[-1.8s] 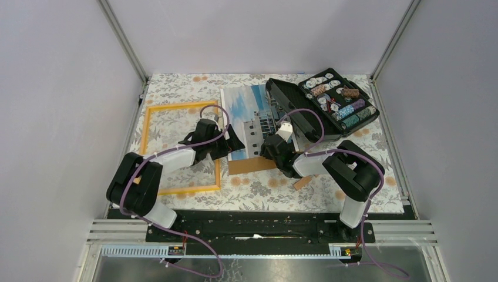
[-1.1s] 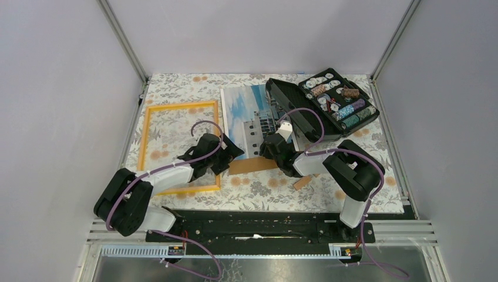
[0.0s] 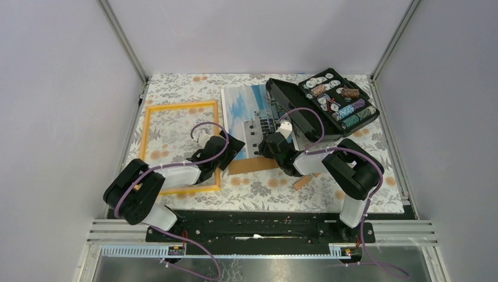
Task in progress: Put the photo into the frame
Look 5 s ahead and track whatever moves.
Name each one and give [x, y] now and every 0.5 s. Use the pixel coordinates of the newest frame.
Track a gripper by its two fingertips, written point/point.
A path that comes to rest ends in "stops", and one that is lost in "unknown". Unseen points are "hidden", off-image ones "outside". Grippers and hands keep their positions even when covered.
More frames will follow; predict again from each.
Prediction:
robot's left gripper: [232, 158]/[243, 143] [229, 161]/[240, 146] [232, 157]/[242, 142] [231, 161]/[241, 145] [231, 158]/[241, 142] [231, 156]/[240, 141] [234, 153]/[241, 140] [227, 157]/[237, 144] [228, 155]/[239, 142] [227, 154]/[240, 142] [233, 142]/[249, 138]
robot's right gripper: [260, 145]/[267, 147] [259, 145]/[266, 147] [259, 145]/[266, 147] [259, 146]/[266, 147] [259, 145]/[266, 147] [258, 145]/[265, 147] [258, 145]/[265, 146] [257, 145]/[264, 146] [257, 145]/[264, 146] [256, 145]/[263, 146] [253, 153]/[268, 154]

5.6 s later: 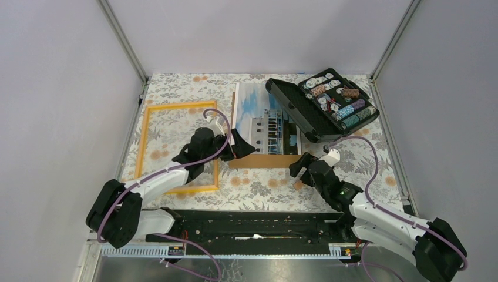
robot's left gripper: [240, 151]/[254, 148] [228, 103]/[244, 97] [235, 103]/[250, 96] [237, 127]/[253, 121] [234, 139]/[249, 131] [231, 156]/[247, 147] [241, 158]/[258, 153] [251, 153]/[266, 147] stops
robot's right gripper: [291, 166]/[306, 173] [284, 166]/[298, 169] [289, 161]/[307, 166] [300, 154]/[312, 162] [293, 154]/[302, 161] [285, 170]/[292, 176] [294, 164]/[301, 171] [289, 155]/[294, 160] [290, 158]/[297, 164] [288, 161]/[295, 166] [287, 162]/[293, 167]

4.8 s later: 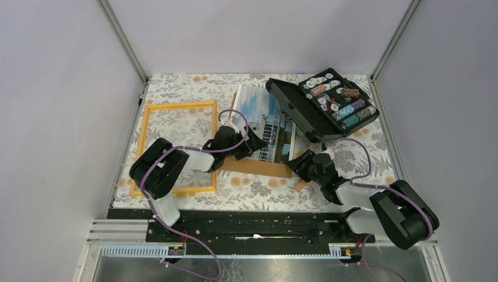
photo print of a building: [265, 125] [262, 125] [262, 125] [261, 123] [258, 122] [256, 122] [256, 123] [257, 125] [251, 135] [250, 146] [250, 150]
robot's left gripper: [253, 152]/[266, 144] [252, 151]/[266, 144] [252, 151]/[266, 144] [253, 151]/[266, 143] [254, 150]/[266, 142] [253, 150]/[265, 142] [252, 152]/[264, 144] [253, 164]/[265, 163] [250, 154]/[262, 155] [234, 163]/[252, 159] [233, 155]/[251, 153]
robot's right gripper: [287, 162]/[293, 168] [289, 158]/[295, 163] [286, 159]/[292, 165] [285, 155]/[291, 161] [285, 150]/[290, 156] [274, 144]/[280, 151] [280, 146]/[281, 149] [284, 149]/[284, 149] [278, 156]/[278, 156] [275, 161]/[275, 161] [275, 156]/[275, 156]

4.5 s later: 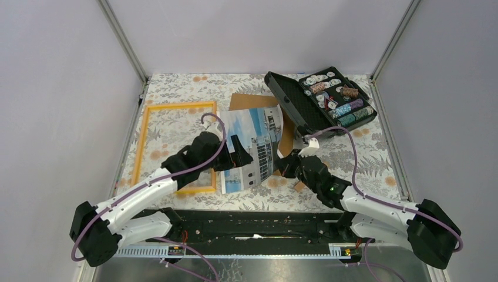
photo print of a building: [250, 147] [250, 151] [251, 151] [252, 148] [254, 146] [252, 146] [254, 137] [213, 112] [174, 105] [166, 122] [166, 128]
robot's left gripper: [234, 163]/[252, 158] [235, 155]/[252, 154] [250, 164]/[267, 180] [253, 164]/[268, 183] [260, 169]/[267, 178] [262, 170]/[262, 170] [259, 159]/[259, 159] [192, 97]/[192, 97] [150, 98]/[150, 98] [139, 121]/[139, 121] [149, 140]/[149, 140]
robot's right gripper: [275, 161]/[275, 161] [275, 156]/[275, 156] [276, 154]/[276, 154] [281, 159]/[281, 159] [283, 157]/[283, 157] [280, 147]/[291, 160] [333, 135]/[340, 146] [337, 139]/[346, 152] [329, 140]/[341, 152] [318, 140]/[333, 150] [309, 142]/[325, 151]

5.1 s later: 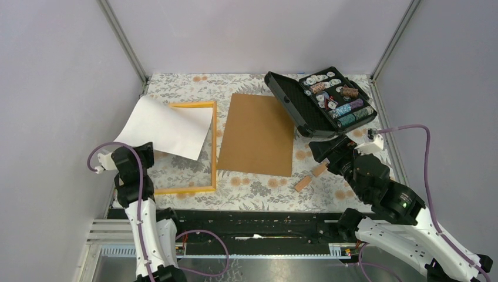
photo print of a building: [167, 129] [173, 129] [177, 125] stops
robot's left gripper: [150, 143]/[150, 143] [154, 162]/[152, 148] [157, 170]/[155, 149] [185, 148]/[198, 135] [189, 129]/[207, 124] [179, 127]/[205, 125] [167, 132]/[193, 127] [177, 129]/[201, 124] [191, 108]/[212, 102] [201, 96]/[218, 96] [198, 94]/[213, 96]
robot's right gripper: [310, 142]/[325, 151] [308, 145]/[323, 154] [307, 146]/[322, 155] [268, 158]/[288, 156] [230, 145]/[248, 144] [203, 113]/[221, 117] [205, 110]/[217, 114] [222, 119]/[234, 121] [234, 130]/[245, 129] [245, 125]/[254, 126] [247, 124]/[256, 125]

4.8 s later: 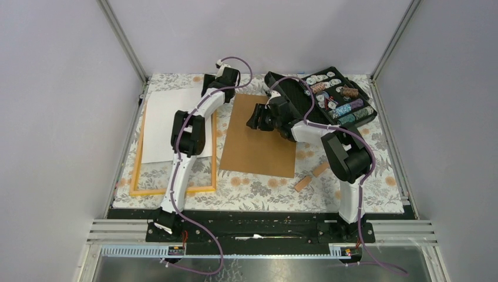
photo print of a building: [177, 125] [177, 125] [176, 126] [174, 128] [174, 130] [173, 135] [172, 144] [171, 150] stops
robot's left gripper: [201, 94]/[216, 96] [197, 94]/[209, 96] [202, 96]/[207, 97] [205, 98]/[205, 98] [205, 94]/[205, 94] [205, 102]/[205, 102] [205, 113]/[205, 113] [205, 117]/[205, 117] [201, 116]/[201, 116] [199, 118]/[200, 118] [197, 120]/[207, 123]

